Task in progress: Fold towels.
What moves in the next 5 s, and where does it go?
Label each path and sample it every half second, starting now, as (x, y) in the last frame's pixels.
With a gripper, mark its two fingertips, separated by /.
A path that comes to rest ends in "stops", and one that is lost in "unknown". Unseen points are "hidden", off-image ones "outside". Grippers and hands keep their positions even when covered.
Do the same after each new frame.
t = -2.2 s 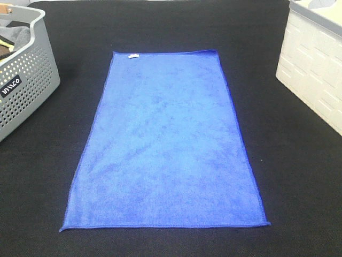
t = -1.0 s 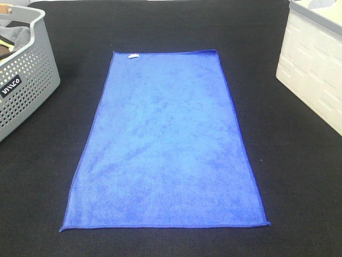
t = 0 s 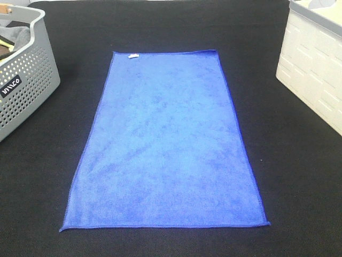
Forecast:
blue towel: (165, 143) (165, 143) (165, 143) (165, 143) (165, 143) (165, 143) (165, 143) (165, 143) (166, 144) (164, 149) (163, 161)
left gripper: outside outside outside outside outside outside (66, 177)/(46, 192) (87, 189)/(65, 201) (105, 188)/(95, 194) (94, 202)/(89, 206) (72, 229)/(68, 233)
right gripper: outside outside outside outside outside outside (285, 176)/(327, 188) (254, 184)/(289, 199) (230, 188)/(255, 199) (236, 199)/(250, 205) (254, 223)/(259, 227)

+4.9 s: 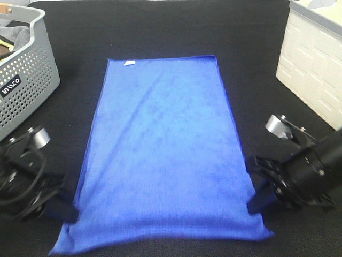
blue towel: (163, 155) (162, 167) (161, 138) (159, 118) (159, 102) (160, 105) stops
left gripper: (78, 217)/(74, 221) (66, 239)/(62, 241) (89, 161)/(85, 165) (97, 97)/(94, 100) (106, 60)/(103, 62) (118, 60)/(102, 69) (118, 66)/(95, 75) (109, 85)/(88, 97) (99, 108)/(78, 120) (101, 121)/(86, 128) (106, 128)/(102, 130)
right gripper: (248, 209)/(254, 213) (260, 231)/(265, 237) (239, 141)/(243, 144) (223, 96)/(226, 98) (215, 71)/(219, 73) (209, 72)/(222, 78) (205, 73)/(230, 82) (211, 80)/(237, 93) (217, 108)/(245, 119) (219, 121)/(239, 126) (219, 125)/(227, 126)

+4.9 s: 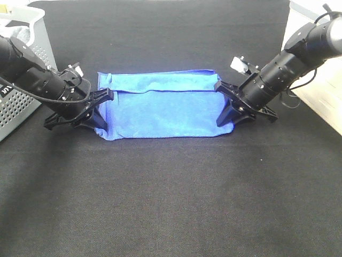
blue towel: (162, 105) (160, 114) (152, 155) (152, 138) (152, 127) (152, 127) (152, 127) (152, 127) (154, 127) (133, 123) (137, 116)
left gripper: (107, 127)/(103, 130) (97, 134)/(93, 136) (65, 191)/(60, 193) (76, 145)/(72, 147) (88, 118)/(77, 122) (100, 119)/(71, 129) (96, 118)/(59, 127) (97, 127)/(63, 136) (97, 128)/(86, 132) (74, 108)/(70, 111) (104, 81)/(100, 83)
right gripper: (218, 125)/(227, 125) (224, 131)/(229, 131) (245, 177)/(250, 176) (235, 136)/(239, 136) (224, 111)/(234, 115) (215, 111)/(238, 123) (218, 106)/(249, 120) (222, 108)/(254, 121) stops

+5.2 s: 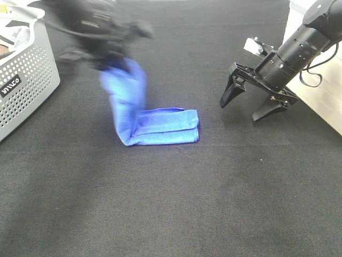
blue towel: (145, 114) (161, 121) (166, 123) stops
left gripper: (128, 70)/(124, 72) (185, 78)/(160, 88) (173, 50)/(141, 61) (140, 44)/(107, 52) (119, 42)/(84, 47) (96, 26)/(57, 26) outside outside outside outside outside
right gripper: (222, 107)/(254, 120) (223, 97)/(255, 111) (203, 77)/(237, 96) (168, 91)/(195, 113) (154, 96)/(180, 116) (187, 95)/(221, 107) outside outside outside outside outside

